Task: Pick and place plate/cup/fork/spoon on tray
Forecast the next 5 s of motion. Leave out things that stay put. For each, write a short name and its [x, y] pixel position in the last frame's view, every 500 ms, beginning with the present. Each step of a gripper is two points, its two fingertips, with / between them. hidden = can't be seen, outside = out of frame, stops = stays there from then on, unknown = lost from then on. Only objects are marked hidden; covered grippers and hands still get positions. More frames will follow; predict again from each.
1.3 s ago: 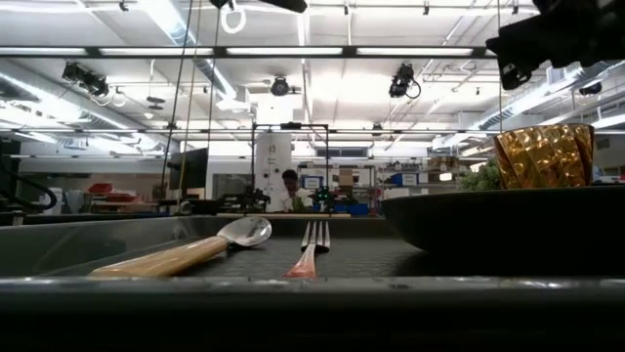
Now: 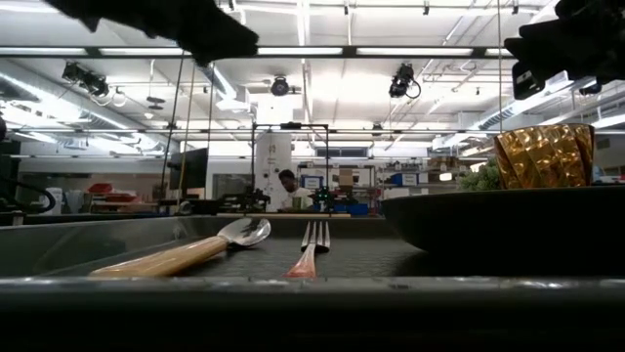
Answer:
robot's left gripper: [261, 50]/[260, 39] [213, 61]/[212, 53] [181, 57]/[178, 44] [163, 51]/[151, 34] [161, 46]/[148, 27] [163, 51]/[150, 33] stops
robot's right gripper: [517, 38]/[504, 48] [498, 50]/[490, 59] [487, 57]/[483, 67] stops

